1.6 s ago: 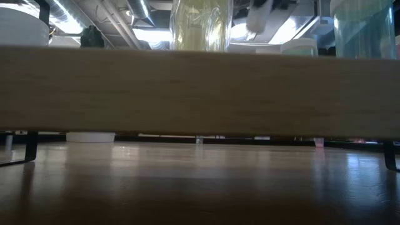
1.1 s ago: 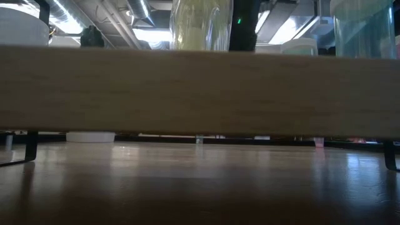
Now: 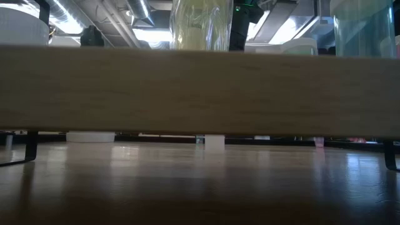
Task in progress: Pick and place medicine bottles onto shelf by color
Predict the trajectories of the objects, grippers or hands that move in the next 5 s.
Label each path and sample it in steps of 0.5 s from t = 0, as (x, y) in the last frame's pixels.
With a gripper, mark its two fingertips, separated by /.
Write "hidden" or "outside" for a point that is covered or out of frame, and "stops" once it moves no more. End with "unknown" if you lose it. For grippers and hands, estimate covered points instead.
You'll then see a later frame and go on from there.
left gripper: outside outside outside outside outside outside (178, 34)/(203, 31) (178, 61)/(206, 58) (186, 83)/(215, 79) (195, 108)/(221, 105) (206, 129)/(224, 121)
right gripper: (208, 114)/(223, 115) (201, 105)/(226, 106) (211, 63)/(239, 64) outside outside outside outside outside outside outside outside

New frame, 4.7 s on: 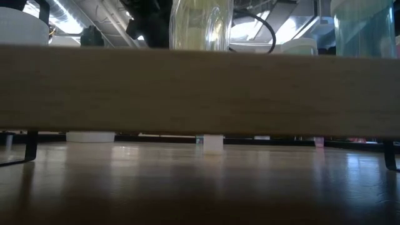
white medicine bottle: (214, 129) (214, 129) (219, 129) (221, 130) (221, 130) (221, 130) (221, 130) (221, 130) hidden hidden (168, 55)
left gripper: (199, 119)/(224, 116) (211, 135)/(224, 125) (211, 126)/(227, 122) (212, 114)/(229, 112) (212, 114)/(229, 112) (212, 114)/(229, 112) (213, 114)/(228, 112) (213, 114)/(228, 112) (197, 87)/(212, 85) (180, 61)/(196, 60) (163, 40)/(179, 39)

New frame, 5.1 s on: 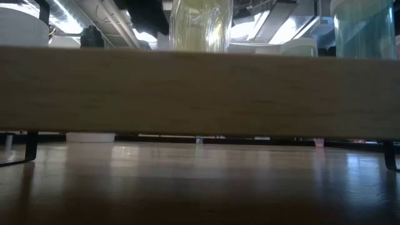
white medicine bottle: (168, 55) (128, 34) (108, 20) (116, 34) (112, 34) (135, 44) (156, 59) (107, 67) (89, 73) stops
left gripper: (160, 36)/(175, 34) (122, 9)/(139, 6) outside (110, 9)/(133, 6) (106, 7)/(131, 5) (128, 20)/(146, 13) (147, 36)/(162, 26) (97, 39)/(123, 36) (80, 46)/(107, 44) (79, 46)/(107, 44) (83, 47)/(109, 45)

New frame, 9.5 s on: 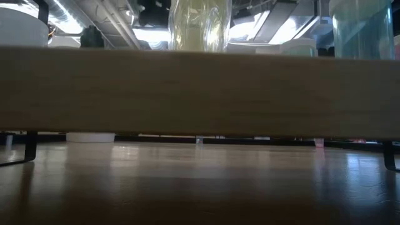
left gripper: outside outside (175, 50)/(200, 46) (174, 62)/(200, 59) (175, 68)/(201, 64) (174, 65)/(201, 61) (176, 59)/(202, 55) (178, 55)/(203, 52) stops
right gripper: outside outside (260, 30)/(267, 40) (238, 21)/(252, 38) (252, 44)/(262, 51) (283, 68)/(297, 71) (296, 88)/(313, 90) (304, 105)/(323, 107) (307, 116)/(326, 118) (310, 126)/(328, 127) (311, 130)/(328, 131)

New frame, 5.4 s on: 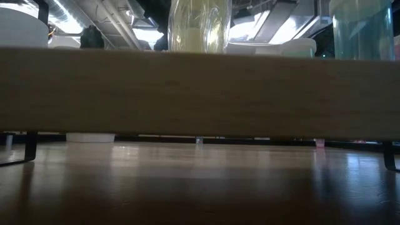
right gripper: (312, 130)/(327, 131) (314, 132)/(326, 133) (313, 132)/(324, 133) (312, 132)/(324, 133) (312, 132)/(323, 133) (312, 132)/(323, 133) (311, 132)/(323, 133) (308, 124)/(320, 124) (303, 110)/(315, 111) (296, 93)/(309, 94) (284, 69)/(299, 70)

